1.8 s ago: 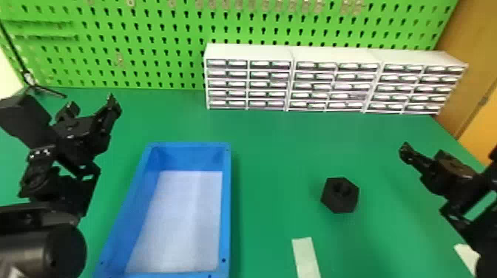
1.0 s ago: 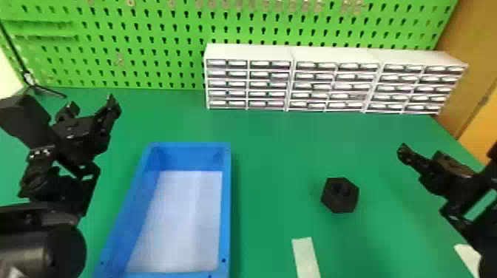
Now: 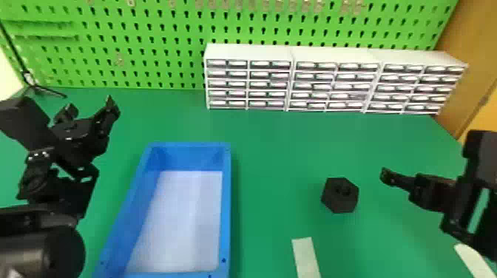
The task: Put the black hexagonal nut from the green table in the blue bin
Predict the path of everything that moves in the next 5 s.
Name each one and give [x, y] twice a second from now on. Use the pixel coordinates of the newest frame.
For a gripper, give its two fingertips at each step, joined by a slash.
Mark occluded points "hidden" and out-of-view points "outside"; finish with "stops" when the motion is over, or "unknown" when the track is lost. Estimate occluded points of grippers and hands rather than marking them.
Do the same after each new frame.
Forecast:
robot's right gripper: [382, 172]/[416, 177] [382, 186]/[416, 191] [374, 193]/[409, 196] [365, 193]/[399, 195] [364, 192]/[398, 194] [364, 193]/[398, 194] [364, 193]/[398, 195] [368, 191]/[402, 193] [364, 189]/[398, 191] [348, 185]/[380, 185] [328, 180]/[358, 178]

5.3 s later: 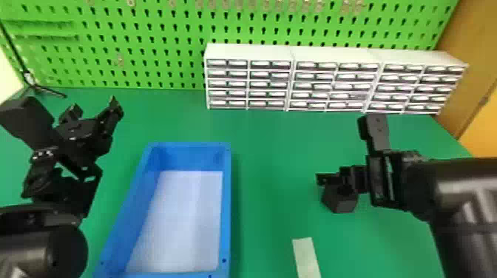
robot's right gripper: [317, 178]/[345, 175] [311, 181]/[339, 177] [313, 185]/[341, 182] [311, 186]/[338, 183] [310, 190]/[337, 187] [310, 193]/[337, 189] [309, 197]/[336, 194] [309, 201]/[336, 198] [310, 203]/[334, 200] [313, 202]/[322, 200] [314, 198]/[323, 196]

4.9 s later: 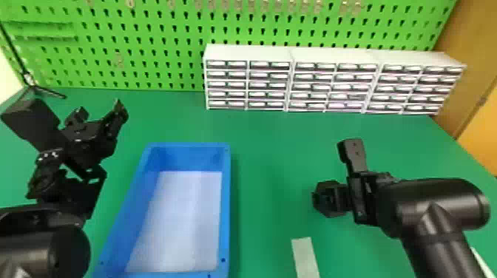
black hexagonal nut: [332, 198] [335, 187] [346, 160] [329, 127] [281, 124] [244, 129] [217, 133] [205, 136] [202, 140] [200, 142] [193, 203]
robot's left gripper: [82, 109]/[117, 102] [83, 110]/[118, 103] [84, 111]/[119, 104] [85, 113]/[120, 106] [84, 113]/[119, 106] [84, 113]/[118, 106] [88, 111]/[122, 105] [90, 110]/[124, 103] stops
robot's right gripper: [313, 200]/[322, 198] [320, 184]/[328, 184] [330, 155]/[338, 155] [313, 123]/[321, 123] [264, 122]/[272, 120] [223, 135]/[231, 131] [198, 137]/[206, 134] [188, 140]/[196, 136] [185, 145]/[193, 141] [183, 147]/[191, 143] [179, 155]/[198, 145]

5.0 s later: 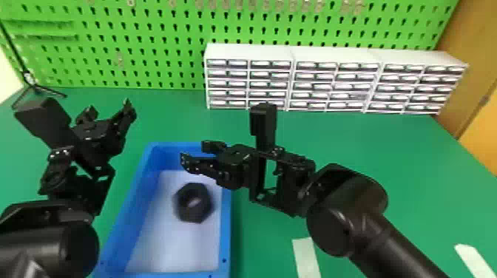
black hexagonal nut: [193, 203] [182, 212] stops
robot's left gripper: [92, 108]/[126, 101] [92, 109]/[126, 102] [91, 111]/[125, 104] [89, 115]/[123, 108] [86, 115]/[120, 108] [86, 112]/[120, 105] [87, 114]/[120, 107] [86, 115]/[120, 107] [86, 115]/[120, 108] [83, 120]/[117, 113] [83, 120]/[117, 113]
robot's right gripper: [179, 155]/[198, 145] [179, 156]/[200, 145] [195, 153]/[215, 144] [233, 144]/[252, 138] [289, 141]/[308, 141] [337, 147]/[357, 150] [370, 154]/[391, 159] [379, 151]/[401, 157] [377, 149]/[400, 155] stops

